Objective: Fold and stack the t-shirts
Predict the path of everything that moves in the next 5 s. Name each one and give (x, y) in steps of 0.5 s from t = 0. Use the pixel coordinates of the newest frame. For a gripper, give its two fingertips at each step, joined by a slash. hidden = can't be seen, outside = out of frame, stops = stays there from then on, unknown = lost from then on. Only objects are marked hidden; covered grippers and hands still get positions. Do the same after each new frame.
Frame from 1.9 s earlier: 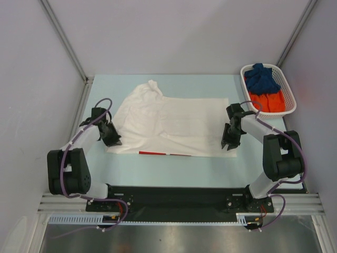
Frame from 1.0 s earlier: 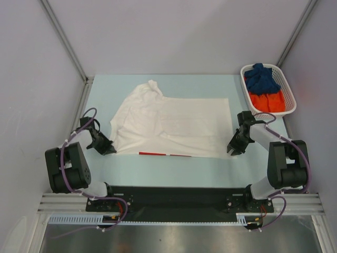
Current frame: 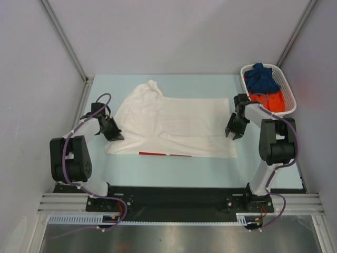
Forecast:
robot's left gripper: (123, 138)/(123, 138) (122, 143)/(122, 143) (119, 145)/(120, 144) (119, 139)/(122, 137) (118, 149)/(120, 148) (113, 152)/(116, 150) (109, 157)/(110, 155) (104, 158)/(106, 155) (104, 129)/(112, 119) (118, 81)/(126, 78) (119, 83)/(128, 81)
robot's right gripper: (228, 136)/(233, 139) (232, 138)/(232, 138) (232, 137)/(234, 138) (226, 131)/(234, 133) (227, 146)/(231, 147) (226, 146)/(231, 148) (225, 147)/(230, 149) (226, 157)/(231, 159) (218, 116)/(228, 120) (211, 95)/(222, 98) (220, 97)/(229, 100)

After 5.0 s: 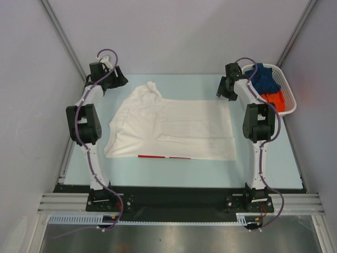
robot's left gripper: (119, 83)/(128, 81) (127, 88)/(135, 86) (129, 93)/(136, 92) (132, 94)/(132, 94) (130, 85)/(130, 85) (127, 115)/(134, 114) (114, 88)/(118, 85) (118, 105)/(123, 102) (117, 104)/(122, 101) (121, 101)/(121, 101) (126, 92)/(126, 92)
robot's right gripper: (219, 97)/(228, 100) (218, 97)/(227, 100) (223, 102)/(231, 105) (221, 101)/(229, 105) (218, 105)/(226, 110) (218, 106)/(225, 111) (217, 98)/(225, 104) (217, 100)/(225, 105) (217, 101)/(225, 105) (217, 101)/(225, 106) (224, 98)/(230, 100)

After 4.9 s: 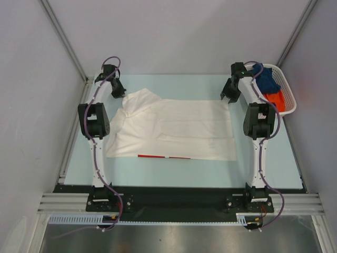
white t-shirt with red print: (168, 128) (168, 127) (168, 126) (168, 125) (168, 123) (168, 124) (167, 125) (167, 128) (168, 131) (168, 133) (169, 135)
robot's left gripper: (125, 96)/(125, 96) (131, 79)/(131, 79) (136, 78)/(136, 78) (140, 72)/(140, 72) (142, 61)/(142, 61) (143, 69)/(143, 69) (138, 69)/(138, 69) (134, 79)/(134, 79) (123, 87)/(123, 87) (120, 97)/(120, 97) (117, 102)/(117, 102)
robot's right gripper: (223, 99)/(229, 103) (224, 97)/(230, 100) (223, 99)/(228, 102) (226, 100)/(226, 100) (228, 99)/(228, 99) (228, 95)/(228, 95) (230, 102)/(230, 102) (232, 107)/(232, 107) (232, 114)/(232, 114) (233, 117)/(233, 117) (234, 119)/(234, 119)

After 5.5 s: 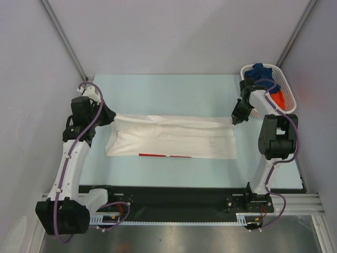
robot's left gripper: (115, 113)/(115, 113) (109, 122)/(109, 122) (108, 127)/(109, 126) (111, 125)/(114, 124) (121, 117)/(123, 116) (126, 106)/(126, 106) (125, 116)/(125, 116) (121, 120)/(121, 120) (123, 112)/(124, 111) (126, 119)/(127, 118) (122, 121)/(124, 119)
robot's right gripper: (234, 124)/(234, 124) (235, 129)/(235, 129) (234, 133)/(236, 134) (228, 120)/(236, 124) (226, 115)/(231, 117) (224, 116)/(228, 117) (227, 116)/(229, 117) (232, 117)/(233, 117) (230, 113)/(232, 114) (229, 119)/(231, 120) (233, 120)/(235, 121)

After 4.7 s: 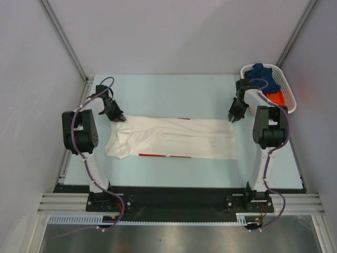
robot's left gripper: (124, 120)/(125, 120) (121, 117)/(124, 115) (132, 120)/(136, 118) (134, 121)/(137, 120) (139, 123)/(143, 121) (148, 124)/(152, 122) (148, 124)/(152, 123) (158, 124)/(162, 122) (155, 130)/(160, 128) (129, 127)/(135, 124) (131, 134)/(137, 132)
robot's right gripper: (231, 121)/(233, 122) (232, 119)/(237, 120) (213, 122)/(218, 123) (210, 140)/(214, 140) (214, 138)/(218, 138) (226, 133)/(234, 137) (230, 145)/(231, 145) (231, 144)/(233, 146) (222, 132)/(224, 133) stops

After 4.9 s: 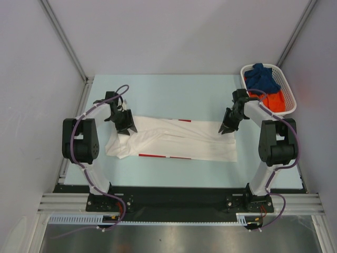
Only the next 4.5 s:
robot's left gripper: (130, 134)/(137, 131) (138, 136)/(139, 136) (149, 143)/(153, 142) (141, 132)/(147, 130) (118, 141)/(125, 136) (119, 140)/(124, 135) (124, 129)/(127, 126) (123, 132)/(125, 130) (112, 128)/(116, 124) (116, 139)/(120, 134)
robot's right gripper: (219, 132)/(222, 133) (219, 132)/(222, 134) (217, 133)/(219, 134) (194, 129)/(199, 130) (161, 127)/(168, 128) (157, 134)/(162, 134) (159, 127)/(160, 127) (166, 138)/(167, 139) (161, 130)/(164, 131) (150, 143)/(157, 142)

